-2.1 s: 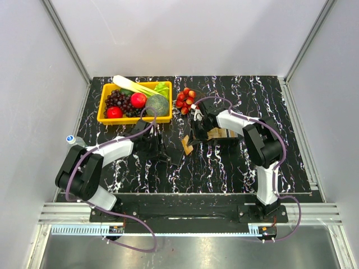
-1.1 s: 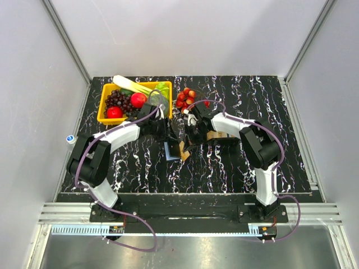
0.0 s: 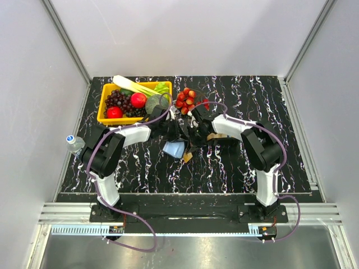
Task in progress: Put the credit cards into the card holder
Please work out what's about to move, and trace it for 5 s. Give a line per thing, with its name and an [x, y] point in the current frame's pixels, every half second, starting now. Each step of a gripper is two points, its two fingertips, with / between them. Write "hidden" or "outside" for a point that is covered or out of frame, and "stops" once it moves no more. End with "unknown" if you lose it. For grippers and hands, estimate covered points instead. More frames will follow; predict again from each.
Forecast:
gold credit card: [187, 153] [187, 152] [187, 152] [186, 150] [187, 148] [187, 149] [187, 149] [183, 139] [179, 142] [174, 147] [174, 148]
left gripper: [182, 142]/[187, 138] [181, 143]/[187, 139] [180, 144]/[186, 139] [179, 144]/[185, 139] [175, 143]/[182, 138] [172, 144]/[180, 139] [167, 152]/[174, 148] [165, 154]/[171, 151] [164, 154]/[169, 151] [163, 154]/[166, 151] [159, 157]/[163, 154]
right gripper: [186, 152]/[188, 153] [186, 151]/[188, 152] [185, 151]/[188, 152] [185, 149]/[187, 150] [186, 147]/[189, 148] [187, 147]/[189, 149] [187, 147]/[189, 149] [183, 138]/[185, 139] [178, 141]/[180, 142] [173, 146]/[176, 147] [173, 147]/[176, 148]

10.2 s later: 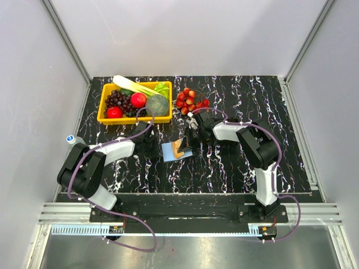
gold credit card: [178, 149] [180, 149] [178, 150] [173, 151] [171, 152] [173, 151] stops
right gripper: [177, 151]/[179, 152] [179, 150]/[182, 152] [181, 149]/[183, 151] [177, 151]/[179, 152] [175, 150]/[179, 152] [189, 137]/[194, 138] [216, 121]/[221, 124] [221, 126]/[226, 129] stops

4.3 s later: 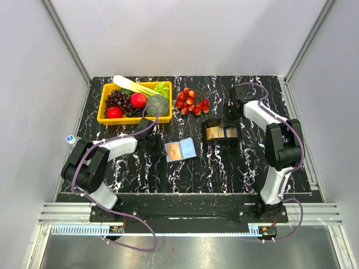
gold credit card: [215, 133] [212, 133] [209, 133] [209, 133] [210, 132] [210, 132] [206, 133] [202, 133] stops
black card box: [221, 132] [218, 132] [215, 132] [215, 132] [217, 132] [217, 132] [214, 131] [210, 131] stops
right gripper: [220, 127]/[225, 128] [220, 128]/[225, 130] [219, 129]/[225, 131] [211, 126]/[217, 128] [213, 127]/[219, 129] [213, 128]/[219, 129] [206, 128]/[212, 130] [200, 128]/[206, 131] [196, 129]/[203, 132] stops

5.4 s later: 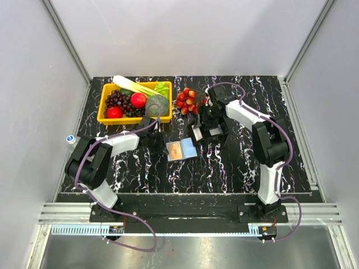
gold credit card: [200, 132] [199, 132] [199, 132] [199, 132] [199, 131] [200, 129] [203, 127] [203, 128] [203, 128] [207, 124] [192, 131]
right gripper: [195, 127]/[203, 130] [192, 128]/[201, 131] [193, 127]/[200, 130] [194, 127]/[199, 129] [197, 125]/[200, 127] [201, 122]/[203, 123] [202, 120]/[204, 121] [201, 125]/[204, 126] [202, 126]/[204, 127] [205, 119]/[207, 120] [192, 129]/[195, 130]

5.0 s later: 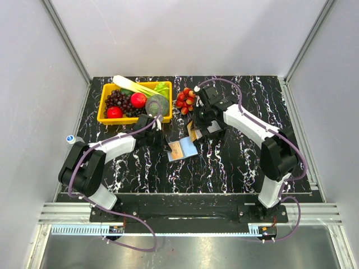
gold credit card: [191, 132] [191, 132] [189, 136] [189, 139] [190, 140] [190, 142] [191, 140] [192, 139] [192, 139] stops
left gripper: [169, 152]/[172, 151] [171, 152]/[174, 150] [170, 150]/[174, 149] [171, 151]/[176, 150] [171, 151]/[177, 149] [173, 149]/[178, 147] [170, 151]/[176, 148] [169, 151]/[175, 149] [171, 150]/[177, 148] stops
right gripper: [191, 129]/[194, 131] [191, 130]/[193, 131] [188, 134]/[191, 135] [189, 136]/[191, 137] [189, 138]/[191, 139] [190, 139]/[192, 140] stops

